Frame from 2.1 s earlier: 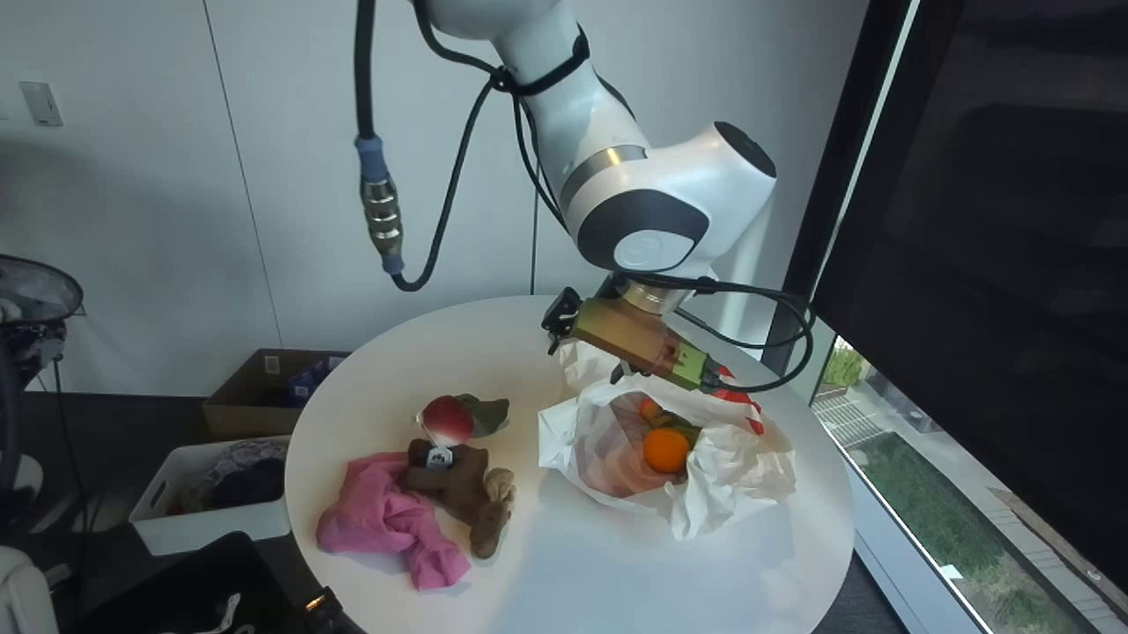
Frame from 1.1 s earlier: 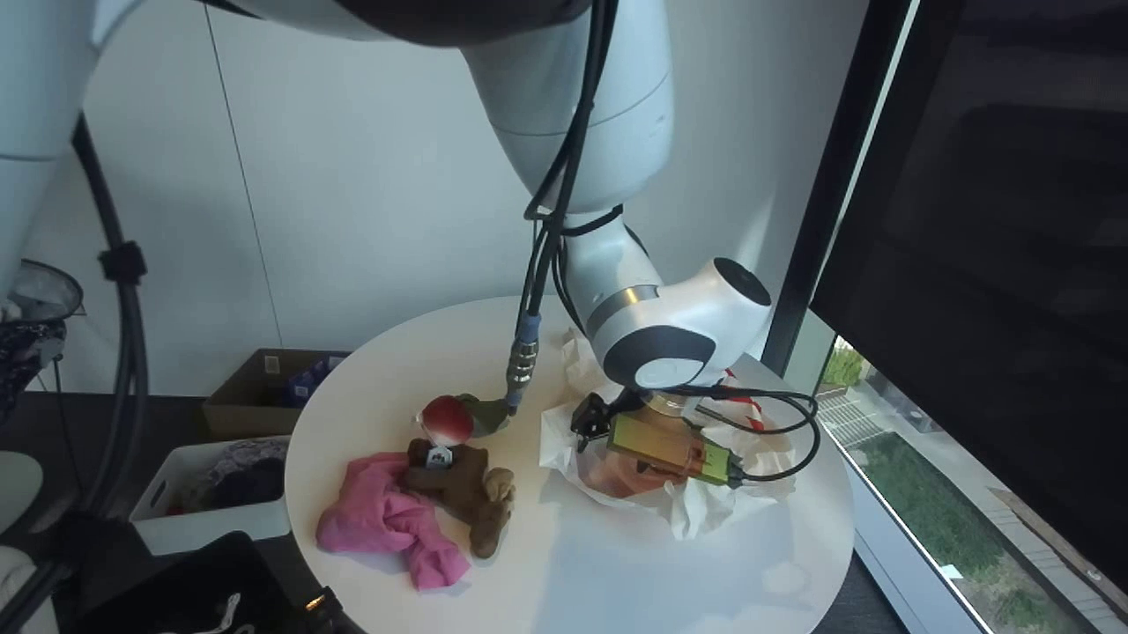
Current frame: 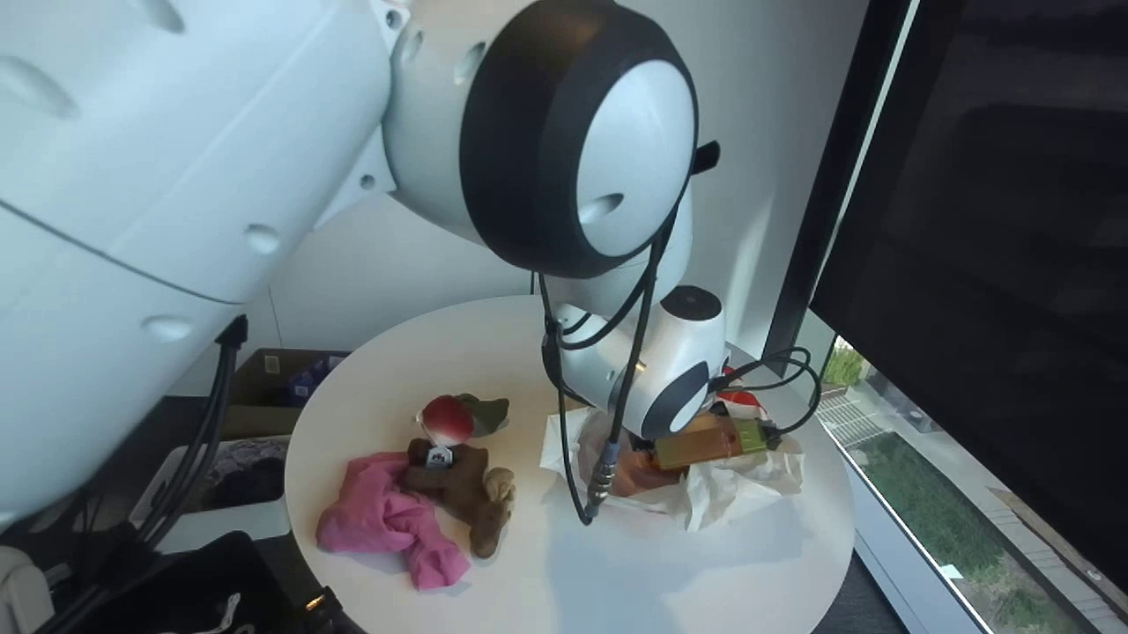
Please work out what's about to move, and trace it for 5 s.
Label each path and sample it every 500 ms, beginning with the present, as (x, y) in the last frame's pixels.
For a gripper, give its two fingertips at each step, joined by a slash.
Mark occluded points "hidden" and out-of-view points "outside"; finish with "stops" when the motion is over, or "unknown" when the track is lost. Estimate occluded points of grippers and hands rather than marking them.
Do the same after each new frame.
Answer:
orange: (675, 451) hidden (680, 440) (609, 439) (538, 439) (517, 433) (515, 445) stops
gripper: (703, 447)/(652, 457) (695, 448)/(656, 457) (705, 436)/(665, 449) (667, 438)/(621, 447) (569, 434)/(521, 438) (541, 426)/(498, 434) (541, 437)/(500, 448) (550, 421)/(501, 435) (555, 399)/(497, 398) (647, 466)/(574, 461) (666, 494)/(602, 494)

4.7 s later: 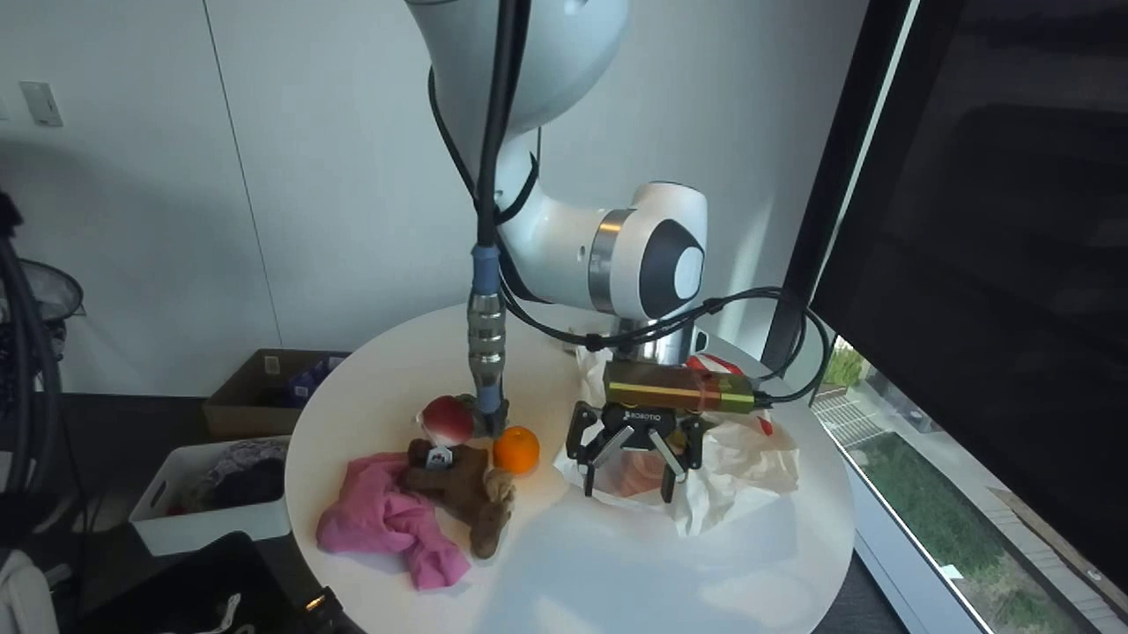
gripper: (665, 496)/(592, 492) (670, 470)/(610, 472) (701, 459)/(644, 460) (716, 455)/(662, 459) (733, 461)/(678, 468) (733, 469)/(679, 478) (719, 467)/(693, 472) (717, 457)/(675, 464) (713, 446)/(662, 453) (703, 446)/(665, 450) (698, 444)/(661, 448)

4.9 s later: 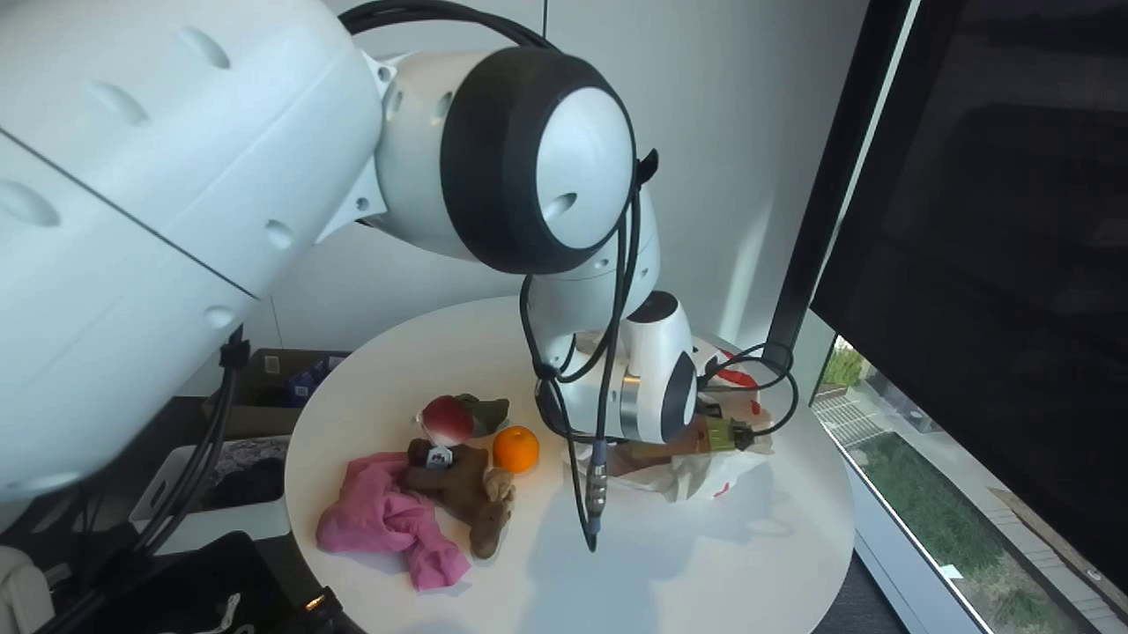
white and red plastic bag: (670, 421) (665, 418) (662, 416) (658, 416) (652, 411) (648, 405) stops
gripper: (698, 445)/(665, 449) (683, 434)/(633, 435) (684, 427)/(635, 422) (682, 436)/(634, 425) (677, 431)/(629, 422) (681, 421)/(633, 417) (678, 421)/(642, 420) (650, 424)/(640, 423) (624, 441)/(622, 441) (608, 450)/(605, 449) (600, 435)/(575, 425)

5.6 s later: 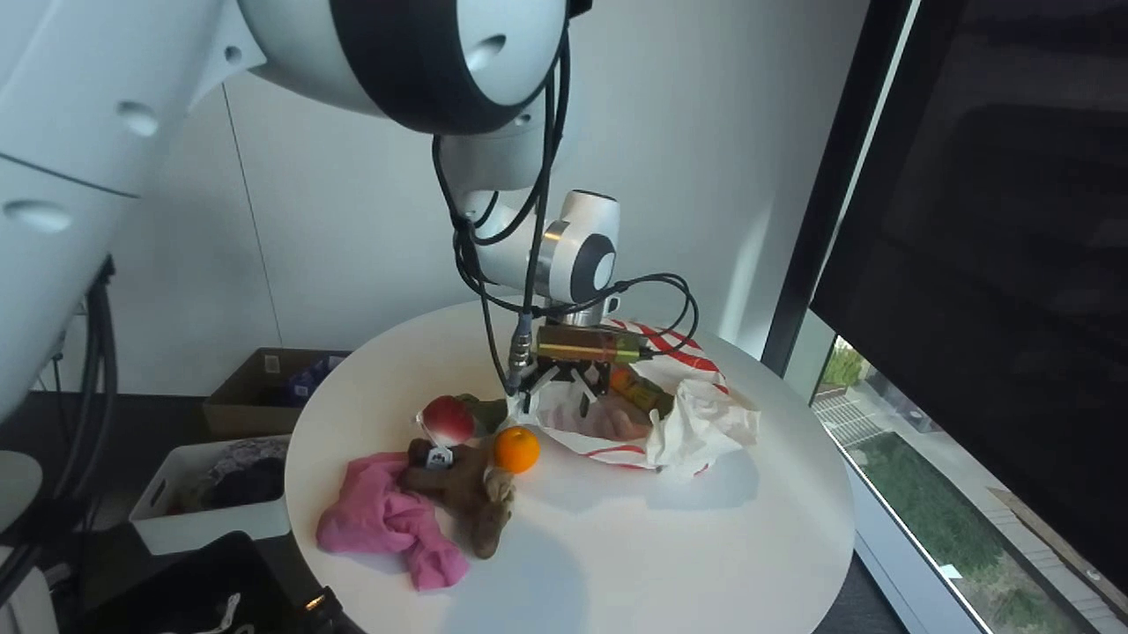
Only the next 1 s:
gripper: (582, 415)/(530, 413) (605, 392)/(552, 405) (615, 367)/(558, 382)

